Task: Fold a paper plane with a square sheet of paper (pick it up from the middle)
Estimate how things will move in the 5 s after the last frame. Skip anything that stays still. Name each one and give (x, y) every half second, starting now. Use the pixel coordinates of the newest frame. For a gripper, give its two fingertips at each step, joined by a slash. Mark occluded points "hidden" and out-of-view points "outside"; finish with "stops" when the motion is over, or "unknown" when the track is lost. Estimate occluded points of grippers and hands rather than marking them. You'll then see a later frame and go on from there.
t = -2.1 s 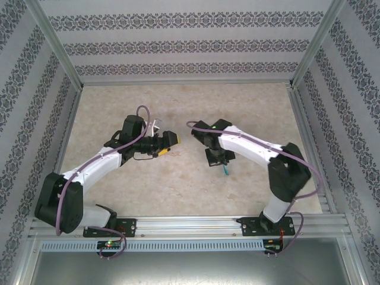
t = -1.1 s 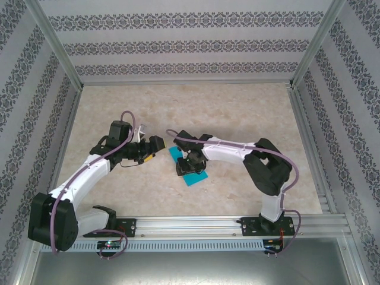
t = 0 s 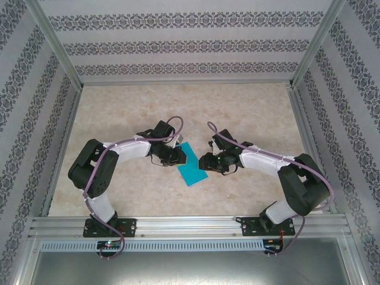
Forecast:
robot's left gripper: (184, 164)/(186, 163) (180, 167)/(182, 167) (181, 167)/(182, 167) (181, 168)/(182, 167) (181, 167)/(182, 167) (182, 167)/(183, 167) (182, 167)/(183, 167) (181, 168)/(182, 168) (178, 164)/(179, 164) stops
robot's right gripper: (201, 167)/(209, 169) (199, 167)/(207, 169) (197, 170)/(205, 172) (197, 167)/(203, 169) (198, 167)/(199, 168) (193, 166)/(193, 166) (187, 164)/(188, 164) (189, 167)/(189, 167) stops

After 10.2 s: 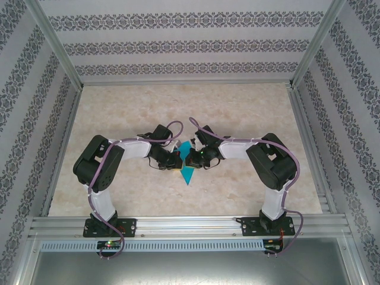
robot's right gripper: (186, 166)/(187, 166) (188, 162)/(190, 163) (191, 162)/(192, 163) (195, 160)/(195, 160) (200, 156)/(200, 156) (189, 170)/(189, 170) (187, 170)/(187, 170) (186, 170)/(186, 170) (185, 170)/(185, 170) (185, 170)/(185, 170) (188, 169)/(189, 170)

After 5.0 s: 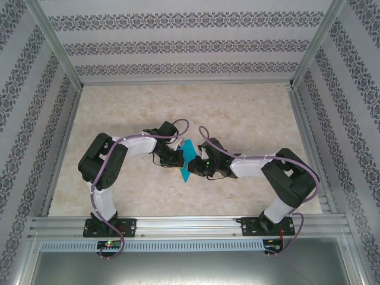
robot's right gripper: (188, 169)/(189, 170) (188, 173)/(189, 174) (186, 175)/(187, 175) (186, 175)/(186, 175) (185, 175)/(185, 175) (184, 175)/(185, 175) (184, 174)/(185, 175) (186, 174)/(188, 175) (185, 179)/(186, 179) (183, 179)/(184, 179) (182, 179)/(183, 179)

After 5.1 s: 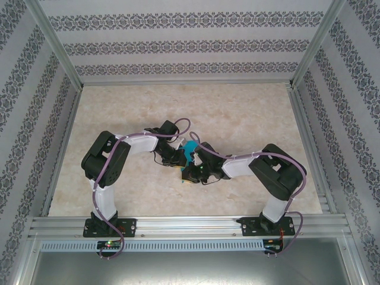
robot's right gripper: (182, 179)/(183, 179) (182, 181)/(183, 181) (189, 170)/(190, 171) (192, 164)/(193, 164) (198, 160)/(199, 160) (206, 154)/(207, 155) (199, 160)/(204, 162) (194, 161)/(199, 163) (193, 162)/(199, 164) stops

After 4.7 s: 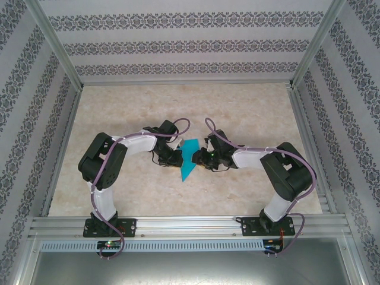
robot's right gripper: (193, 161)/(197, 163) (192, 161)/(196, 162) (195, 162)/(195, 163) (195, 162)/(195, 162) (194, 162)/(195, 162) (192, 161)/(195, 162) (195, 165)/(196, 165) (195, 165)/(195, 165) (191, 163)/(192, 163) (188, 161)/(188, 161) (186, 159)/(186, 159)

